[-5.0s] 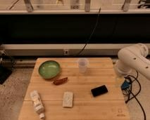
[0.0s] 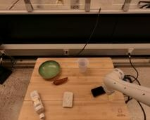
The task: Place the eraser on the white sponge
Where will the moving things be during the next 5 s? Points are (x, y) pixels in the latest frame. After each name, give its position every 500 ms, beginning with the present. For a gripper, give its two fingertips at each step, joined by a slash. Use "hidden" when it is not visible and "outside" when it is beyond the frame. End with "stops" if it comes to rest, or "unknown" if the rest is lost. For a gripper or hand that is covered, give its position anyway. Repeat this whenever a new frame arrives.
robot gripper: (110, 100)/(103, 86) (110, 100)/(102, 86) (110, 101)/(102, 86) (110, 101)/(102, 86) (109, 101)/(101, 86) (109, 102)/(101, 86) (109, 102)/(101, 87) (108, 102)/(100, 87) (108, 103)/(100, 87) stops

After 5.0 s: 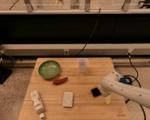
black rectangular eraser: (99, 91) (98, 91) (97, 92) (95, 92) (94, 92) (92, 93) (91, 93) (90, 93) (88, 94) (87, 94) (86, 94)
robot gripper: (108, 103)/(99, 87) (106, 103)/(98, 87) (104, 102)/(96, 88) (102, 102)/(94, 88) (101, 101)/(93, 88) (99, 101)/(91, 88) (97, 100)/(90, 88) (95, 100)/(88, 89) (94, 99)/(87, 89) (92, 99)/(85, 89) (90, 98)/(84, 89)

